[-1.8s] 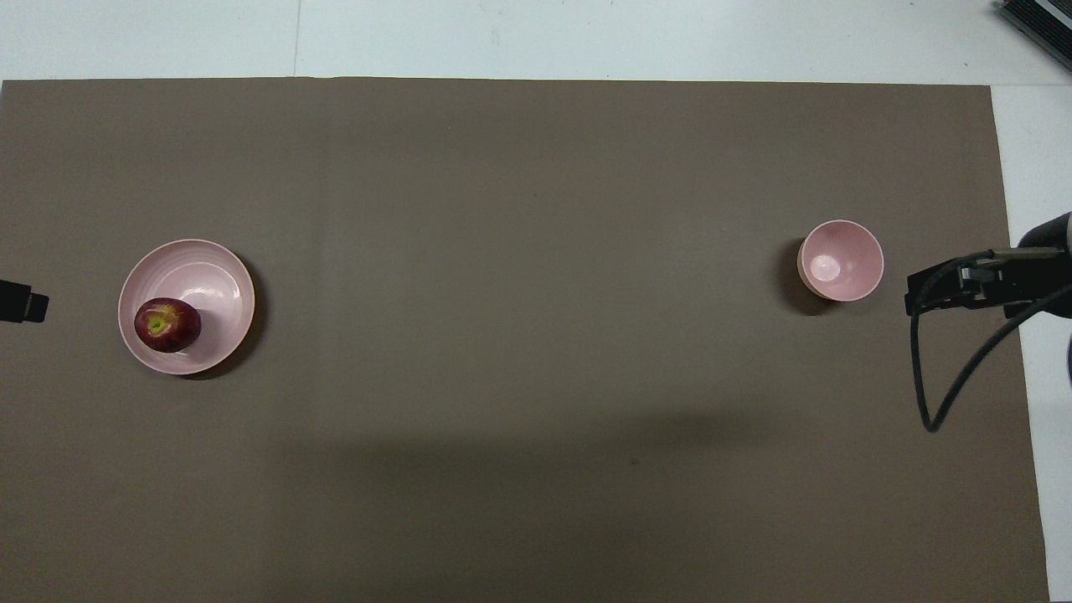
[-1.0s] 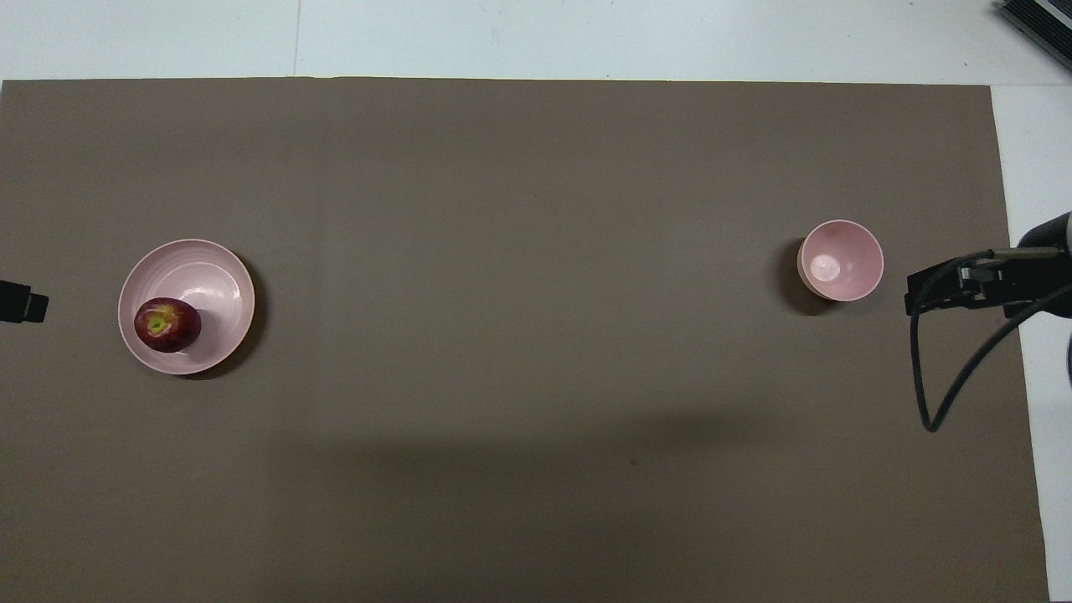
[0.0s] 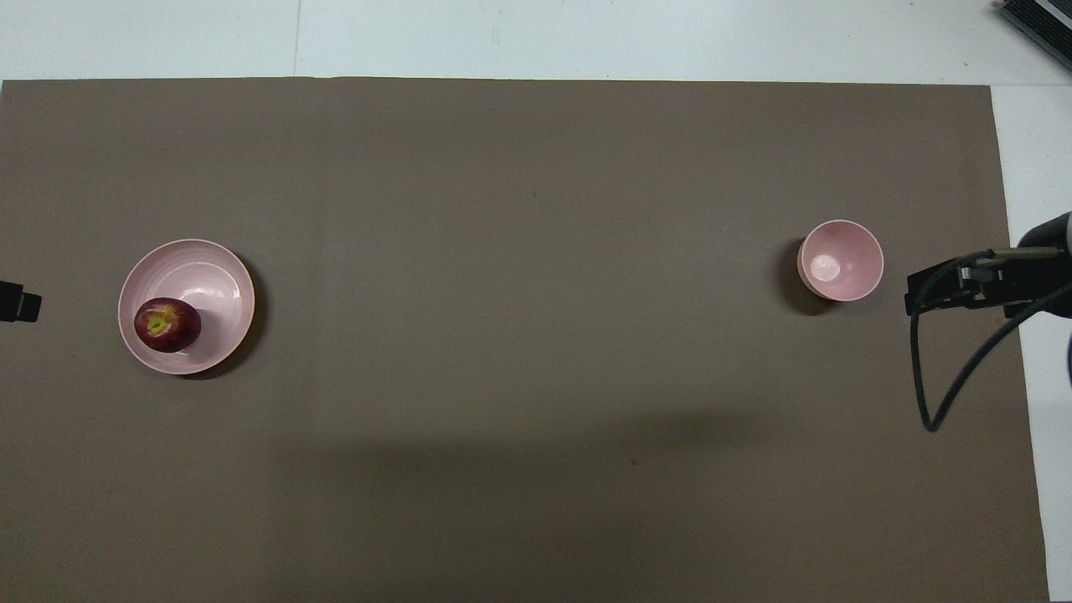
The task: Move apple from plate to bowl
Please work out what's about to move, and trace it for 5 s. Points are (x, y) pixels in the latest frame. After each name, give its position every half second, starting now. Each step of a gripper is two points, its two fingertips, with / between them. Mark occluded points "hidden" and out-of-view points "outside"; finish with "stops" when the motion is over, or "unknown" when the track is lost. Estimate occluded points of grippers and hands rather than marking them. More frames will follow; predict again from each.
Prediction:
red apple: (167, 325) (167, 325) (167, 325) (167, 325) (167, 325) (167, 325) (166, 323) (187, 308) (281, 306) (409, 323) (486, 338)
robot's left gripper: (26, 306)/outside (31, 303)/outside (82, 297)/outside (121, 308)/(44, 298) (156, 318)/(88, 310) (184, 315)/(121, 307) (185, 315)/(136, 310) (199, 297)/(148, 290) (303, 288)/(253, 286) (432, 306)/(383, 308) (523, 321)/(474, 328)
robot's right gripper: (1000, 309)/(908, 306) (1000, 309)/(908, 306) (1000, 309)/(908, 306) (1000, 309)/(908, 306) (1000, 309)/(908, 306) (1000, 309)/(908, 306) (999, 309)/(908, 306) (997, 307)/(906, 304) (919, 335)/(840, 303) (783, 364)/(727, 307) (662, 361)/(632, 292)

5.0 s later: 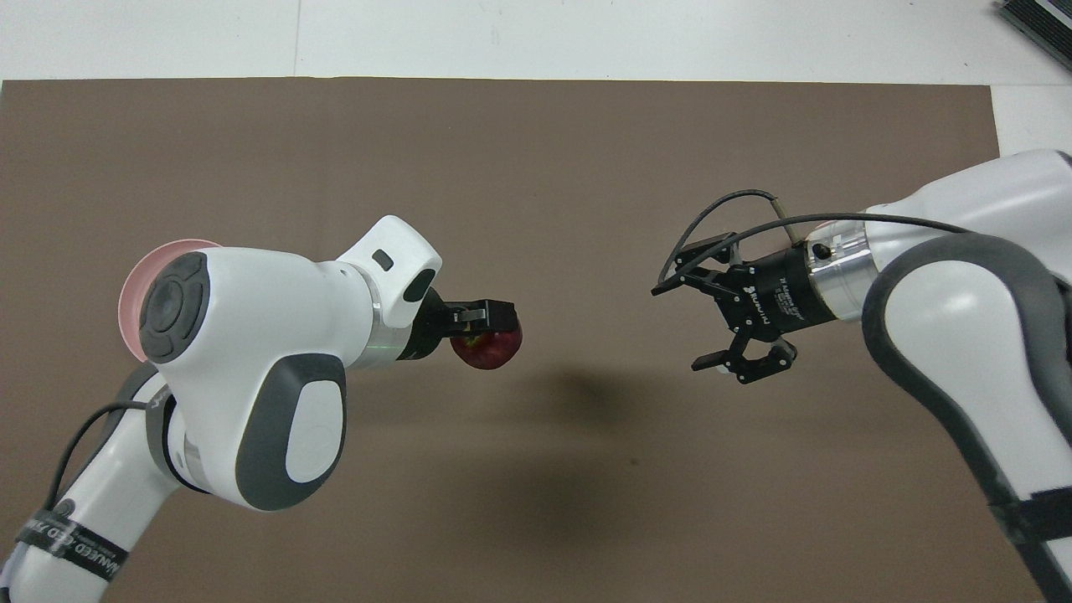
red apple: (486, 338) (526, 347) (541, 352) (543, 347) (544, 347) (554, 342) (572, 338) (588, 335) (656, 311) (769, 286) (849, 273)
robot's left gripper: (523, 321)/(474, 328) (547, 325)/(498, 335) (563, 330)/(514, 341) (563, 324)/(514, 335) (566, 324)/(517, 335) (579, 319)/(529, 330) (592, 316)/(526, 327) (524, 317)/(454, 322) (377, 267)/(300, 271) (248, 246)/(161, 242) (150, 281)/(51, 263)
robot's right gripper: (662, 361)/(632, 292) (625, 352)/(610, 279) (592, 363)/(584, 290) (563, 373)/(556, 300) (552, 378)/(544, 304) (552, 372)/(543, 311) (562, 365)/(553, 305) (597, 358)/(580, 302) (674, 322)/(646, 273) (789, 292)/(748, 257) (878, 275)/(833, 249)

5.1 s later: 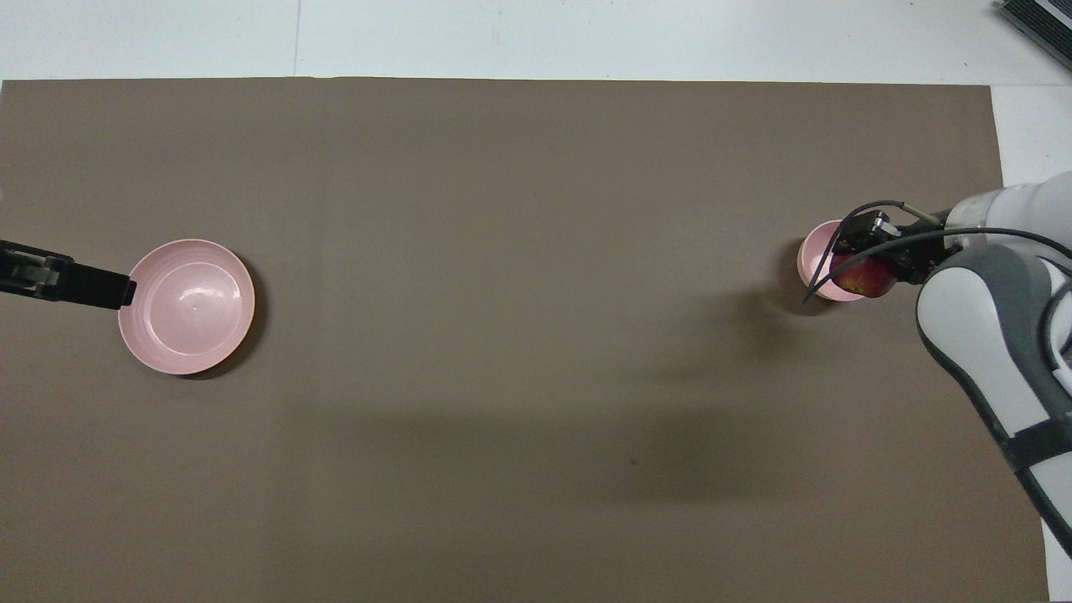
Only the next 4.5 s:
red apple: (864, 270) (846, 263) (844, 270) (837, 266) stops
robot's left gripper: (119, 292)/(19, 268) (82, 291)/outside (76, 285)/outside stops
robot's right gripper: (877, 272)/(833, 247) (862, 270)/(821, 247) (872, 277)/(821, 252) (918, 243)/(855, 237) (956, 244)/(880, 244) (1024, 285)/(934, 279) stops

